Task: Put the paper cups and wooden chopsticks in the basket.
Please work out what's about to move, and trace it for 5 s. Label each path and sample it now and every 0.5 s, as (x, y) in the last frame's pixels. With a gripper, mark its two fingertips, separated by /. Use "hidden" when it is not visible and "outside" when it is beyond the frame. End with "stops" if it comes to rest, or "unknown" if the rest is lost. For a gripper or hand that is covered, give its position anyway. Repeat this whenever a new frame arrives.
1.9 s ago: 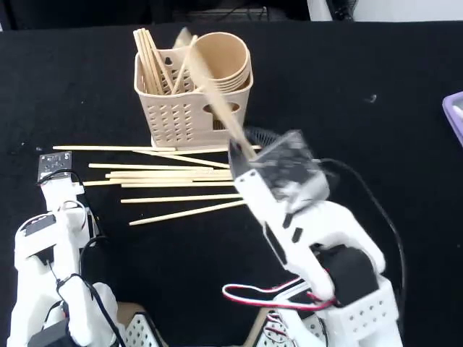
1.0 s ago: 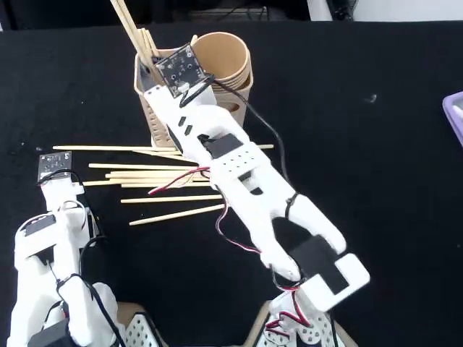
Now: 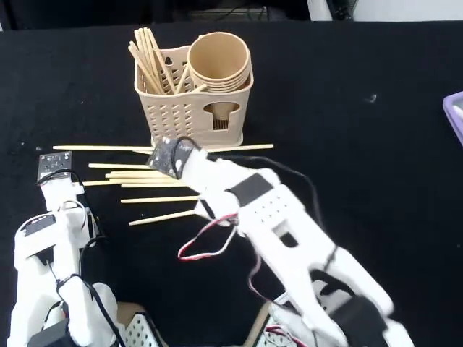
wooden chopstick: (172, 173) (172, 173) (174, 178) (179, 191) (210, 205) (216, 215) (217, 214) (195, 192) (169, 143) (156, 72) (156, 43)
wooden chopstick: (151, 167) (151, 167) (152, 173) (152, 187) (153, 192) (153, 181) stops
wooden chopstick: (130, 182) (130, 182) (130, 186) (130, 195) (128, 215) (129, 213) stops
wooden chopstick: (169, 176) (169, 176) (171, 181) (178, 195) (187, 203) (186, 192) stops
wooden chopstick: (173, 179) (173, 179) (175, 184) (179, 197) (187, 208) (179, 197) stops
wooden chopstick: (184, 184) (184, 184) (186, 188) (189, 197) (220, 210) (214, 218) (216, 213) (213, 201) (216, 198) stops
wooden chopstick: (185, 198) (185, 198) (186, 200) (186, 206) (211, 217) (216, 218) stops
wooden chopstick: (193, 212) (193, 211) (194, 213) (195, 218) stops
right gripper: (195, 199)/(211, 181) (185, 201)/(202, 173) (181, 203)/(196, 173) (185, 206)/(193, 188) (213, 218)/(218, 205) (204, 220)/(209, 207) (198, 215)/(203, 205) (193, 198)/(197, 189) (172, 153)/(179, 145) (148, 57)/(157, 51) (141, 18)/(152, 13)

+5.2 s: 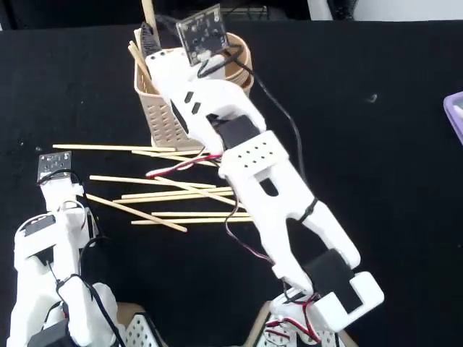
wooden chopstick: (158, 45) (158, 73) (156, 85) stops
wooden chopstick: (114, 148) (114, 148) (114, 148) (114, 148) (114, 148) (118, 154) (121, 162) (122, 168) (122, 173) (122, 178) (132, 196)
wooden chopstick: (213, 150) (213, 150) (213, 150) (213, 150) (213, 150) (213, 154) (213, 158) (213, 159) (213, 160) (213, 160) (215, 166)
wooden chopstick: (193, 160) (193, 160) (193, 160) (193, 160) (193, 160) (194, 166) (194, 171) (194, 173) (194, 174) (195, 174) (196, 180)
wooden chopstick: (153, 181) (153, 181) (153, 181) (153, 181) (153, 181) (153, 181) (153, 181) (153, 183) (152, 185) (152, 188) (153, 197)
wooden chopstick: (129, 210) (129, 210) (129, 210) (129, 210) (129, 210) (129, 208) (129, 208) (129, 209) (130, 209) (130, 210) (143, 218)
left gripper: (90, 235)/(95, 233) (90, 235)/(95, 233) (87, 235)/(94, 232) (76, 217)/(89, 213) (73, 153)/(105, 141) (83, 158)/(125, 146) (82, 169)/(129, 167) (79, 176)/(123, 176) (76, 179)/(116, 178) (73, 183)/(109, 181) (88, 206)/(122, 203)
right gripper: (144, 23)/(155, 17) (169, 76)/(196, 64) (205, 153)/(228, 136) (230, 200)/(246, 188) (260, 192)/(275, 184) stops

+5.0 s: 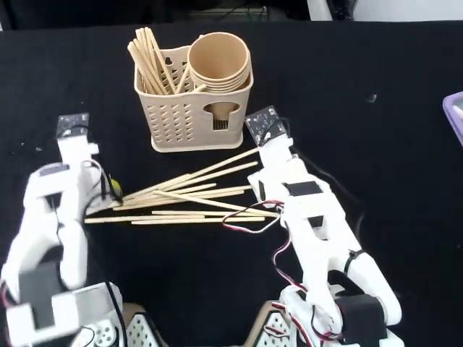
wooden chopstick: (187, 194) (187, 194) (187, 194) (187, 194) (187, 193) (184, 186) (177, 176) stops
wooden chopstick: (179, 200) (179, 200) (179, 200) (179, 200) (179, 199) (182, 192) stops
wooden chopstick: (216, 204) (216, 204) (216, 205) (218, 210) (225, 222) (233, 198) (226, 174) (225, 210) (228, 219) stops
wooden chopstick: (217, 214) (217, 214) (217, 214) (217, 217) (218, 226) (218, 201) (209, 171) (211, 212) (221, 224) stops
wooden chopstick: (198, 220) (198, 220) (198, 220) (198, 222) (200, 223) (195, 194) (191, 158) (190, 204) (210, 219) (218, 221) (217, 220)
left gripper: (88, 206)/(122, 203) (94, 223)/(106, 219) (103, 236)/(112, 233) stops
right gripper: (260, 193)/(275, 186) (236, 213)/(250, 197) (231, 229)/(244, 205) (232, 236)/(243, 210) (234, 235)/(239, 225) (234, 213)/(240, 202) (225, 187)/(233, 178) (225, 223)/(231, 213) (237, 237)/(245, 224) (240, 236)/(249, 223) (237, 234)/(247, 221)

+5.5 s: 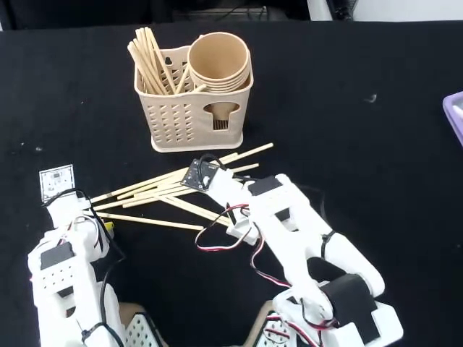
wooden chopstick: (186, 192) (186, 192) (186, 192) (190, 194) (190, 201) stops
wooden chopstick: (224, 220) (231, 218) (237, 216) (233, 192) (255, 192) (267, 214) (265, 214) (257, 212) (253, 208) (222, 154) (185, 89)
wooden chopstick: (219, 220) (226, 219) (234, 217) (242, 200) (242, 207) (252, 210) (253, 211) (246, 209) (245, 207) (217, 154) (181, 87)
right gripper: (234, 231)/(244, 218) (238, 227)/(245, 217) (241, 223)/(246, 215) (245, 208)/(250, 198) (258, 213)/(264, 199) (269, 221)/(276, 214) (260, 218)/(266, 211) (253, 217)/(258, 209) (249, 214)/(255, 206) (215, 153)/(224, 145) (172, 77)/(185, 69)

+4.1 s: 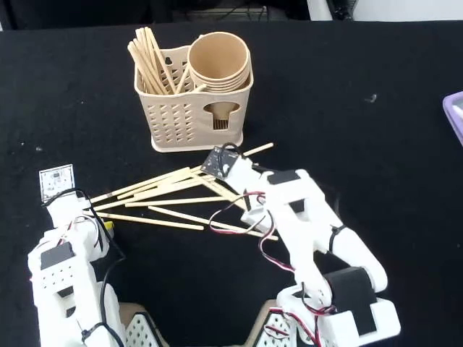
wooden chopstick: (252, 207) (215, 141) (178, 75) (161, 51) (158, 54) (153, 97) (153, 88) stops
wooden chopstick: (245, 207) (209, 140) (174, 74) (157, 50) (155, 55) (157, 84) stops
wooden chopstick: (213, 223) (213, 223) (213, 223) (213, 223) (213, 223) (213, 223) (213, 223) (213, 223) (211, 228) (209, 231) (204, 228)
left gripper: (103, 238)/(113, 234) (103, 238)/(113, 234) (103, 238)/(113, 234) (103, 238)/(113, 234) (103, 238)/(113, 234) (103, 238)/(113, 234) (102, 238)/(111, 234) (92, 237)/(100, 232) (87, 236)/(94, 231) stops
right gripper: (249, 213)/(255, 205) (206, 138)/(216, 129) (164, 62)/(177, 54) (147, 38)/(161, 30) (147, 49)/(160, 41) (158, 60)/(184, 49) (179, 185)/(196, 167) (170, 228)/(186, 205) (173, 229)/(186, 206) (169, 234)/(181, 213) (164, 235)/(173, 217)

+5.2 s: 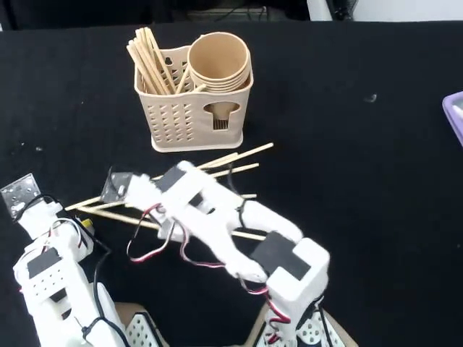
wooden chopstick: (140, 223) (147, 216) (149, 218) (150, 218) (150, 216) (149, 213) (145, 210) (119, 114) (148, 43) (153, 60) (157, 77)
wooden chopstick: (202, 227) (211, 228) (211, 222) (211, 223) (211, 222) (211, 222) (207, 220) (188, 153) (162, 69) (162, 74) (161, 79)
right gripper: (166, 231)/(173, 215) (176, 226)/(181, 216) (175, 227)/(180, 213) (178, 228)/(183, 215) (178, 226)/(183, 214) (178, 223)/(182, 213) (178, 221)/(182, 212) (168, 148)/(174, 140) (123, 23)/(137, 13) (136, 34)/(154, 25) (149, 44)/(172, 37)

